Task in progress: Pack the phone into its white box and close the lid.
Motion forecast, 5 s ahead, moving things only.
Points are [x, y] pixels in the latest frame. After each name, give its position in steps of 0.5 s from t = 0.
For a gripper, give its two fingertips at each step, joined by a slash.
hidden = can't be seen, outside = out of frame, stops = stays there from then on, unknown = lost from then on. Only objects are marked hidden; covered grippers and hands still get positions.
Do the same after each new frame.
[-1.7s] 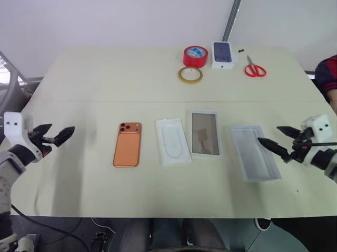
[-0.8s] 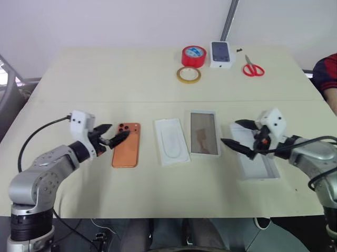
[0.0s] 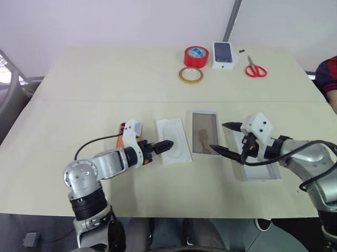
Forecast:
white insert tray: [173, 141] [171, 133] [164, 125] [154, 118] [161, 120] [176, 129] stops
white box base with brown interior: [205, 133] [205, 133] [204, 135] [192, 135] [177, 132] stops
left gripper: [174, 143]/[166, 145] [164, 136]/[160, 139] [152, 129]/[151, 131] [142, 122]/[141, 124] [150, 122]/[149, 125] [165, 130]/[163, 135] [168, 120]/[162, 125] [154, 133]/[145, 128] [142, 146]/[131, 134] [132, 133]/[117, 127] [123, 134]/[113, 135]
right gripper: [209, 145]/[222, 124] [204, 158]/[211, 136] [201, 164]/[204, 147] [190, 160]/[194, 152] [182, 156]/[187, 142] [193, 153]/[200, 131] [194, 141]/[200, 127] [181, 131]/[185, 125] [170, 126]/[172, 125] [164, 128]/[166, 126] [148, 142]/[150, 139]

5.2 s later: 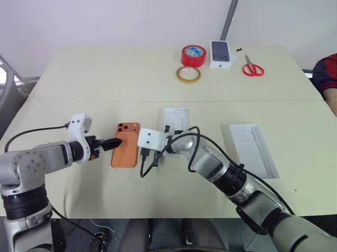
orange phone: [127, 144] [130, 145] [132, 143] [129, 142] [129, 143] [130, 141] [156, 121] [174, 123] [177, 129] stops
left gripper: [122, 141]/[117, 144] [135, 147]/[121, 151] [137, 143]/[125, 149] [142, 145]/[128, 150] [132, 143]/[126, 146] [129, 139]/[126, 142] [154, 119]/[151, 122] [172, 121]/[169, 124] [183, 120]/[172, 126] [173, 126]/[167, 130] [164, 132]/[162, 133]
right gripper: [141, 150]/[142, 148] [141, 151]/[142, 149] [143, 149]/[144, 146] [140, 150]/[141, 148] [140, 150]/[141, 148] [142, 147]/[143, 145] [179, 124]/[180, 122] [213, 134]/[214, 133] [214, 137]/[215, 135] [203, 137]/[205, 135] [193, 137]/[194, 135]

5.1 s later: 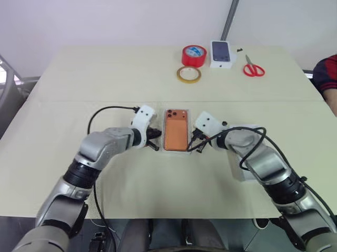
orange phone: [176, 130] [192, 141] [212, 159] [212, 159] [212, 159] [212, 159] [212, 159] [212, 159] [212, 159] hidden hidden
white box base with brown interior: [177, 132] [192, 142] [212, 159] [212, 160] [212, 160] [212, 160] [212, 160] [212, 160] [212, 160] hidden hidden
white box lid with orange phone picture: [255, 153] [255, 153] [255, 153] [255, 153] [255, 153] [254, 152] [238, 144] [172, 133] [190, 152] [210, 156] [210, 156]
left gripper: [162, 133]/[161, 134] [179, 146]/[177, 147] [196, 162]/[195, 163] [195, 161]/[194, 162] [175, 143]/[174, 145] [172, 153]/[171, 154] [167, 147]/[166, 148] [157, 121]/[156, 123] [181, 139]/[180, 140] [202, 147]/[201, 148] [181, 148]/[180, 149]
right gripper: [191, 137]/[192, 135] [206, 148]/[207, 146] [227, 166]/[228, 164] [229, 165]/[230, 163] [229, 151]/[236, 145] [236, 151]/[237, 138] [224, 148]/[225, 145] [163, 125]/[171, 133] [180, 139]/[186, 143] [231, 130]/[240, 137] [236, 149]/[239, 150]

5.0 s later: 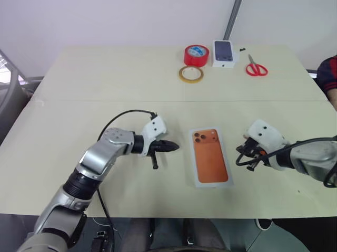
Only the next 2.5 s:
white box lid with orange phone picture: [210, 156] [213, 157] [217, 157] stops
left gripper: [180, 146]/[179, 148] [193, 158]/[191, 159] [199, 154]/[198, 155] [203, 152]/[202, 153] [206, 143]/[205, 144] [197, 140]/[196, 141]
right gripper: [236, 149]/[239, 150] [232, 150]/[235, 151] [232, 153]/[235, 153] [234, 158]/[236, 157] [231, 171]/[232, 169] [226, 168]/[228, 166]

